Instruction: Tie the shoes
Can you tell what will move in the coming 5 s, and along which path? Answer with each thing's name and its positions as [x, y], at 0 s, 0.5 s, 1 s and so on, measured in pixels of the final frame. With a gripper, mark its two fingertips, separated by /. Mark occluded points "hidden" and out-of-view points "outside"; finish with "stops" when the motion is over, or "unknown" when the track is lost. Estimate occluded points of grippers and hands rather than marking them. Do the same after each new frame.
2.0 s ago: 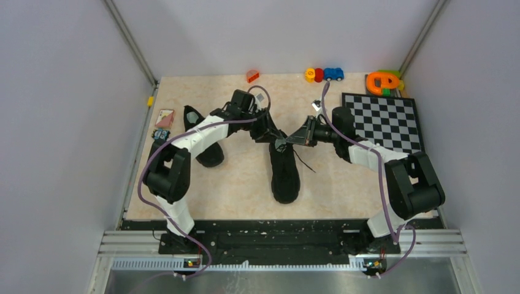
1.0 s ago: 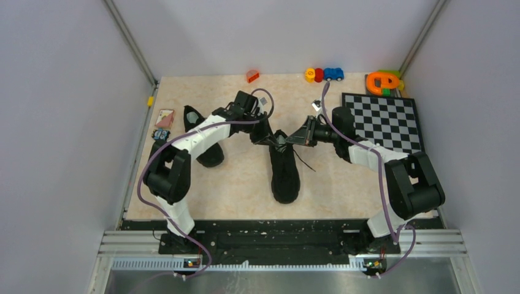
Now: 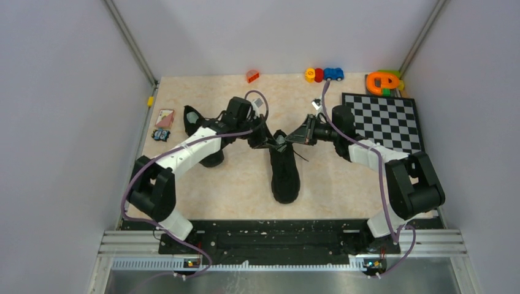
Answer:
robot's left gripper: [278, 145]/[278, 145] [279, 147]/[283, 145] [271, 148]/[278, 144] [273, 145]/[277, 142] [277, 146]/[280, 144] [278, 150]/[280, 149] [279, 152]/[282, 151] [280, 152]/[280, 152] [279, 148]/[279, 148] [286, 153]/[286, 153] [284, 151]/[284, 151]

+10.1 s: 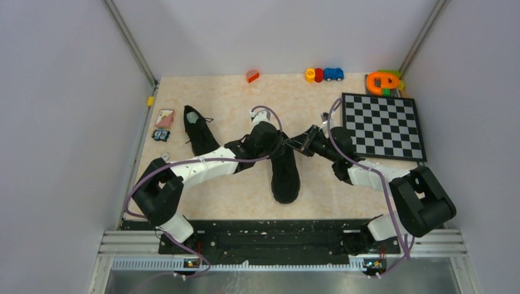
robot's right gripper: [285, 141]/[285, 141] [285, 142]/[286, 142] [286, 143]/[288, 144] [288, 142]/[292, 145] [291, 140]/[296, 142] [294, 146]/[296, 147] [292, 150]/[293, 150] [289, 142]/[289, 142] [288, 143]/[288, 143] [287, 144]/[287, 144] [284, 140]/[289, 140]

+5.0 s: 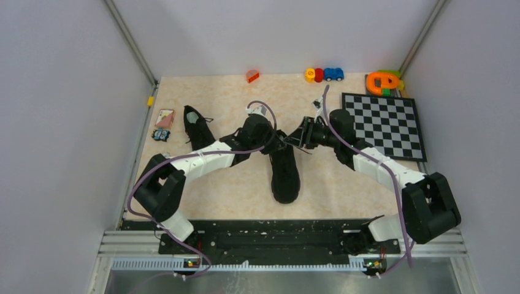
robot's right gripper: [284, 140]/[289, 140] [301, 139]/[302, 139] [295, 148]/[297, 148] [292, 145]/[293, 145] [290, 143]/[291, 143] [290, 143]/[290, 143] [291, 143]/[291, 143] [291, 144]/[292, 144] [290, 142]/[295, 143] [296, 136]/[299, 136] [294, 137]/[297, 137]

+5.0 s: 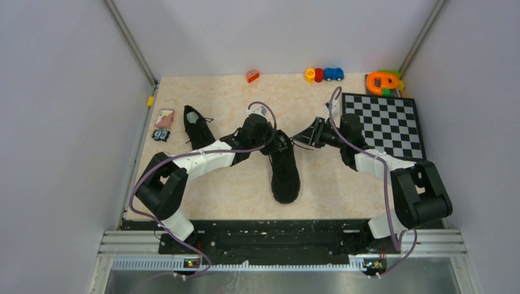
black shoelace: [287, 148] [286, 148] [284, 146] [284, 147] [284, 147] [284, 148] [282, 147] [281, 148] [283, 154] [285, 160] [287, 166]
robot's left gripper: [286, 146]/[286, 146] [284, 145]/[284, 145] [284, 142]/[284, 142] [281, 145]/[281, 145] [281, 146]/[281, 146] [278, 148]/[278, 148] [273, 146]/[273, 146] [269, 134]/[269, 134] [280, 126]/[280, 126] [302, 133]/[306, 133] [274, 128]/[291, 131]
robot's right gripper: [294, 137]/[297, 137] [293, 140]/[296, 140] [294, 143]/[294, 143] [295, 139]/[295, 139] [293, 137]/[293, 137] [291, 136]/[291, 136] [288, 137]/[288, 137] [287, 137]/[287, 137] [289, 141]/[289, 141] [294, 156]/[294, 156] [297, 159]/[300, 158]

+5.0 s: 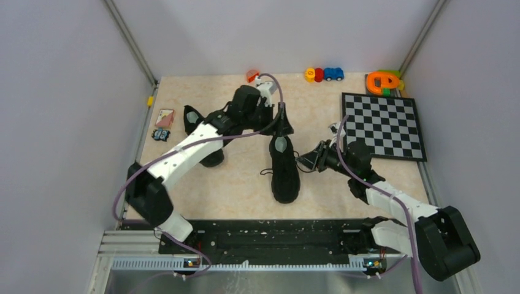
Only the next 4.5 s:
robot's left gripper: [276, 128]/[293, 131] [241, 145]/[258, 153] [246, 159]/[260, 170] [242, 157]/[257, 168] [243, 156]/[257, 167] [243, 156]/[257, 167] [242, 155]/[256, 166] [242, 156]/[256, 167] [246, 154]/[260, 164] [263, 139]/[278, 153]
robot's right gripper: [296, 158]/[300, 157] [297, 170]/[301, 167] [284, 173]/[288, 165] [285, 178]/[285, 169] [277, 182]/[276, 175] [276, 180]/[275, 175] [273, 175]/[273, 175] [261, 157]/[261, 157] [267, 147]/[267, 147] [270, 144]/[270, 144]

